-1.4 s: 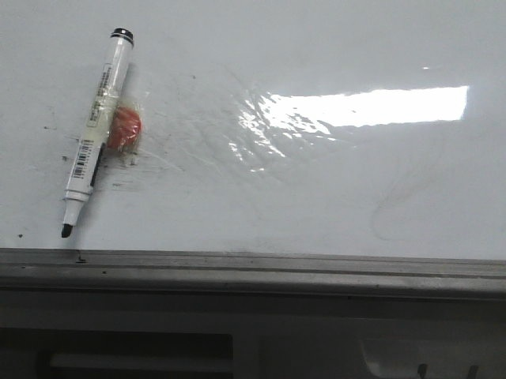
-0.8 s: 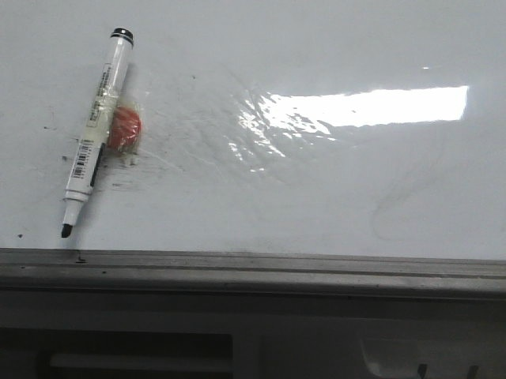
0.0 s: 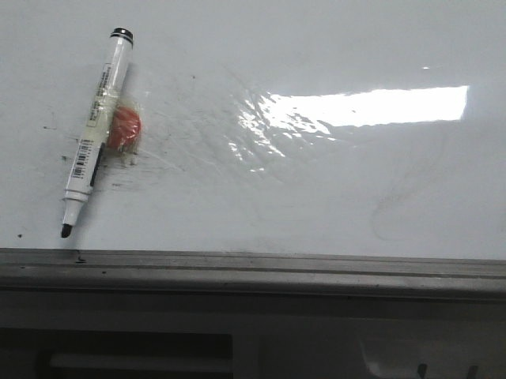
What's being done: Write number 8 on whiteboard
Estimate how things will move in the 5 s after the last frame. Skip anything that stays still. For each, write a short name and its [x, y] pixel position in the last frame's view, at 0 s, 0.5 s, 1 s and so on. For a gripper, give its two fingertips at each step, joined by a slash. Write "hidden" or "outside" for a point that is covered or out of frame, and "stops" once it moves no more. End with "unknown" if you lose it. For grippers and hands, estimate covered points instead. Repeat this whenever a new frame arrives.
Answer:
left gripper: outside outside outside outside outside outside outside [6, 144]/[0, 154] [70, 158]/[27, 171] [98, 174]/[64, 174] [100, 184]/[73, 176]

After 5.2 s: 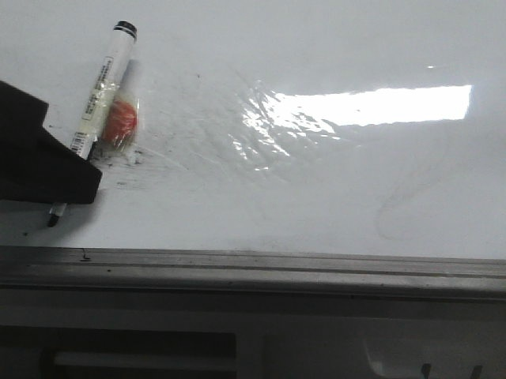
white marker with taped red magnet: [96, 121] [141, 75] [188, 85] [195, 61] [199, 57] [202, 65] [212, 67] [249, 32] [261, 2] [240, 1] [241, 1]
left gripper: [96, 187]/[70, 178] [126, 158]/[99, 138] [136, 199]/[115, 158] [147, 164]/[128, 116] [149, 154]/[132, 102] [145, 161]/[130, 108] [143, 151]/[130, 95] [144, 97]/[133, 25] outside outside outside
right gripper: outside outside outside [247, 16]/[265, 12] [222, 27]/[242, 21] [180, 45]/[205, 37] [176, 50]/[198, 39] [215, 20]/[233, 9] outside outside outside

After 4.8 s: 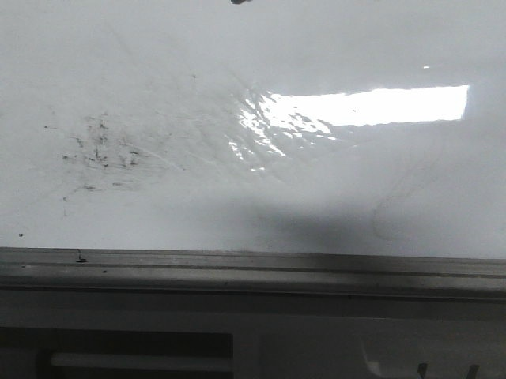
white marker with taped red magnet: [240, 1] [244, 2] hidden hidden [399, 3] [425, 15] [450, 19] [439, 41] [433, 74] [438, 88] [445, 97]
right gripper: outside outside outside outside outside [436, 6]/[444, 0] [456, 9]/[463, 2] [432, 29]/[439, 21] [423, 61]/[430, 52] [428, 76]/[436, 66] [436, 85]/[444, 75]

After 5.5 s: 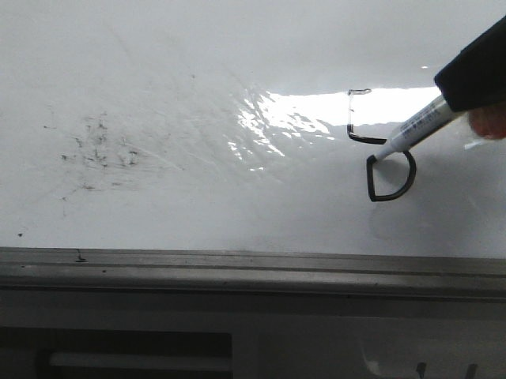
white marker with taped red magnet: [452, 107] [441, 77] [430, 47] [408, 52] [379, 78] [354, 100] [336, 103] [329, 105] [328, 100] [327, 100] [318, 116]
left gripper: outside outside outside outside outside [181, 218]/[177, 122] [241, 244]/[224, 149] [273, 270]/[231, 167] [301, 237]/[258, 141] [304, 232]/[281, 163] [292, 257]/[273, 206]
right gripper: [444, 95]/[451, 84] [431, 63]/[439, 54] [419, 32]/[427, 23] [396, 37]/[403, 23] [365, 65]/[372, 44] [338, 87]/[345, 60] [315, 84]/[322, 52] [308, 83]/[315, 51] [304, 84]/[312, 50] [303, 86]/[310, 51] [370, 42]/[382, 23]

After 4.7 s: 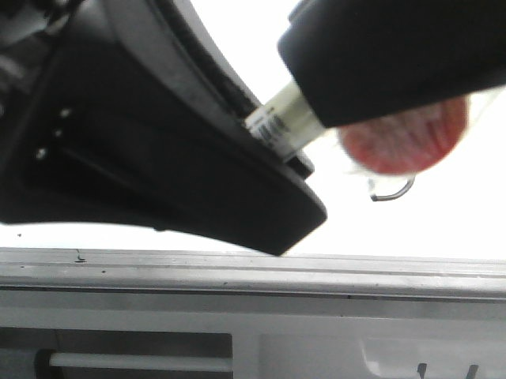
white marker with taped red magnet: [326, 101] [312, 126] [185, 79] [164, 75] [192, 57] [210, 73] [213, 74] [217, 76] [217, 76] [215, 78] [211, 93]
left gripper: [303, 234]/[289, 178] [285, 273]/[263, 225] [212, 158]/[170, 142] [183, 99]/[183, 148] [247, 83]/[209, 131] [270, 87]/[229, 143] [277, 91]/[231, 143] [283, 95]/[234, 144] [283, 95]/[234, 144] [282, 87]/[235, 143] [275, 71]/[236, 144]
right gripper: [302, 87]/[309, 52] [415, 12]/[431, 4] outside outside outside outside outside outside outside outside outside

